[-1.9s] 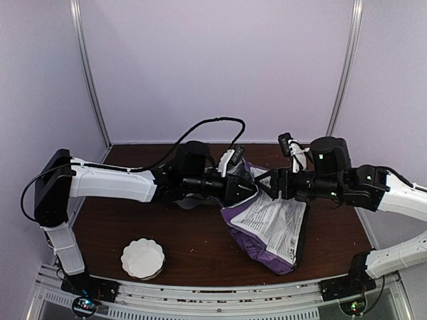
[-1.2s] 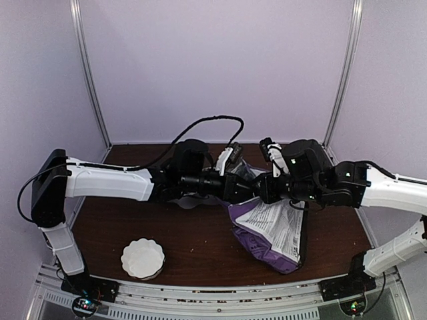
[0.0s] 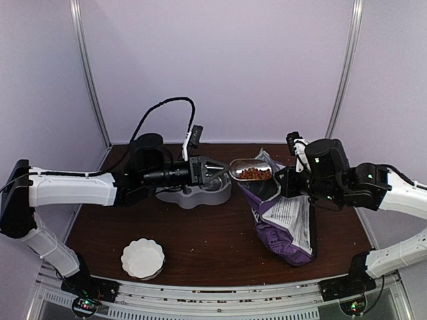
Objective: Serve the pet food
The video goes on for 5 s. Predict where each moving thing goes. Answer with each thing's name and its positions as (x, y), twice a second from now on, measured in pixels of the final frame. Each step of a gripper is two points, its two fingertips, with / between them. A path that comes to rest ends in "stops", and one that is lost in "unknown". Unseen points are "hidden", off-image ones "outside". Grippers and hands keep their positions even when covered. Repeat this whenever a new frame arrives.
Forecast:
metal scoop: (243, 170) (243, 163) (222, 156) (197, 156) (190, 165) (187, 174) (188, 173) (188, 172) (190, 169) (189, 169) (192, 147)
robot's left gripper: (227, 168)/(228, 167) (226, 163)/(226, 162) (204, 155)/(205, 154) (182, 156)/(183, 155) (179, 165)/(181, 163) (179, 171)/(181, 170) (180, 172)/(182, 171) (182, 169)/(184, 169) (186, 165)/(189, 165) (185, 167)/(188, 167) (181, 143)/(183, 144)

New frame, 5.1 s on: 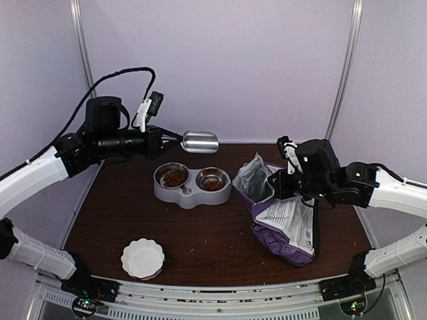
purple puppy food bag: (278, 212) (269, 216) (260, 220) (259, 220) (256, 222) (255, 222) (252, 221) (254, 218) (257, 218) (257, 216) (257, 213)
metal scoop: (193, 141) (209, 184) (225, 215) (235, 219) hidden hidden hidden hidden hidden hidden hidden
robot's left gripper: (180, 139)/(182, 140) (197, 178)/(198, 180) (218, 211)/(220, 212) (232, 210)/(233, 211) (230, 217)/(232, 218) (229, 216)/(231, 216) (222, 213)/(224, 214) (234, 206)/(237, 207) (248, 208)/(249, 208) (252, 203)/(253, 203) (242, 197)/(244, 197)
robot's right gripper: (270, 179)/(270, 179) (249, 187)/(249, 187) (238, 191)/(238, 191) (237, 191)/(237, 191) (260, 181)/(279, 177) (292, 204)/(309, 207) (285, 220)/(291, 220) (280, 224)/(283, 224) (279, 226)/(280, 226) (280, 226)/(280, 226) (285, 221)/(286, 221)

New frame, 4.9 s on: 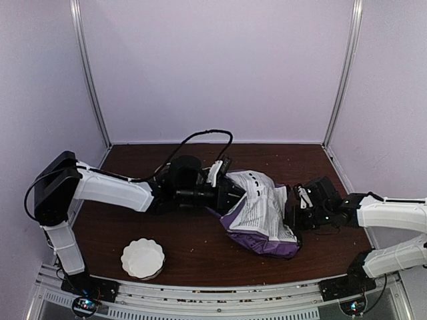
purple puppy food bag: (257, 213) (256, 213) (258, 211) (258, 211) (262, 211) (272, 208) (280, 205) stops
metal scoop: hidden (237, 198) (235, 197) (235, 197) (234, 195) (233, 187) (233, 178) (224, 169) (199, 162) (190, 174) (190, 175)
robot's left gripper: (244, 198)/(245, 198) (230, 196)/(232, 197) (227, 195)/(228, 195) (227, 195)/(228, 195) (225, 195)/(226, 195) (220, 185)/(221, 185) (216, 178)/(217, 178) (214, 171)/(214, 171) (183, 159)/(184, 158) (181, 177)/(182, 176) (182, 174)/(184, 173)
robot's right gripper: (285, 221)/(285, 221) (289, 215)/(289, 215) (288, 204)/(299, 206) (258, 185)/(273, 182) (234, 192)/(241, 188) (264, 178)/(264, 178) (272, 175)/(273, 175) stops

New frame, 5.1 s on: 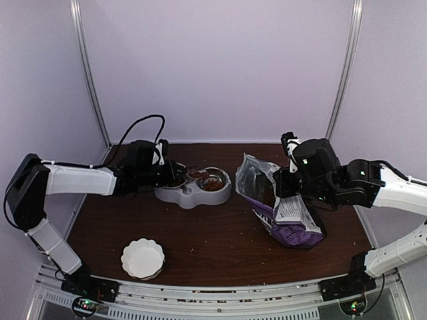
purple puppy food bag: (280, 203) (280, 203) (280, 203) (280, 203) (279, 203) (278, 204) (278, 204) (278, 204) (280, 204) (274, 213) (255, 235)
metal scoop: (190, 173) (188, 170) (190, 168) (191, 187) (190, 213) (187, 226) (188, 229) (185, 235) (184, 229) (177, 230) (160, 243)
robot's left gripper: (183, 172)/(185, 171) (183, 168)/(185, 167) (188, 161)/(190, 161) (186, 170)/(188, 171) (179, 217)/(180, 218) (177, 222)/(180, 223) (168, 230)/(178, 232) (155, 224)/(175, 229) (137, 210)/(159, 217) (147, 167)/(164, 183) (200, 168)/(199, 197)
robot's right gripper: (275, 175)/(276, 175) (275, 175)/(276, 175) (276, 175)/(276, 175) (276, 175)/(276, 175) (274, 175)/(275, 175) (273, 177)/(273, 177) (271, 178)/(272, 178) (271, 178)/(272, 178) (276, 176)/(276, 176) (259, 185)/(259, 185) (262, 194)/(262, 194)

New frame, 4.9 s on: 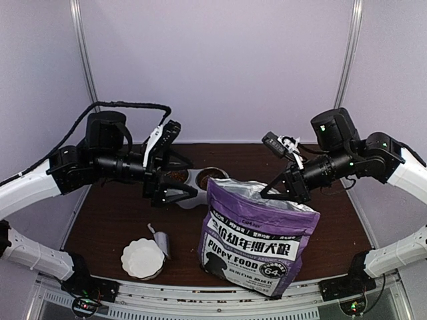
purple puppy food bag: (256, 236) (254, 226) (253, 225) (245, 219) (240, 214) (241, 214) (246, 217) (249, 221) (250, 223) (253, 225) (253, 225)
robot's left gripper: (194, 165)/(196, 193) (215, 182)/(215, 207) (221, 194)/(221, 194) (207, 177)/(207, 177) (207, 177)/(207, 177) (206, 177)/(206, 177) (208, 178)/(208, 178) (214, 189)/(214, 190) stops
robot's right gripper: (262, 193)/(262, 193) (257, 191)/(257, 190) (257, 185)/(261, 180) (287, 167)/(300, 160) (278, 186)/(285, 177) (267, 186)/(269, 184) (278, 184)/(288, 174) (255, 178)/(263, 158) (234, 207)/(237, 189) (240, 194)/(240, 194) (240, 195)/(240, 195)

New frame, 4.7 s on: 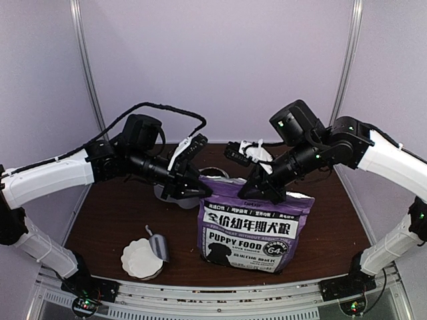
robot's left gripper: (212, 188)/(211, 193) (211, 191)/(211, 191) (211, 192)/(211, 192) (212, 186)/(211, 192) (212, 187)/(212, 188) (216, 186)/(215, 191) (218, 190)/(218, 190) (208, 183)/(208, 188) stops
robot's right gripper: (240, 194)/(240, 194) (240, 196)/(240, 195) (231, 197)/(233, 189) (228, 193)/(229, 192) (228, 193)/(228, 192) (228, 192)/(228, 192) (227, 194)/(227, 193) (226, 193)/(226, 193) (222, 195)/(224, 188) (217, 194)/(217, 193) (211, 191)/(213, 186)

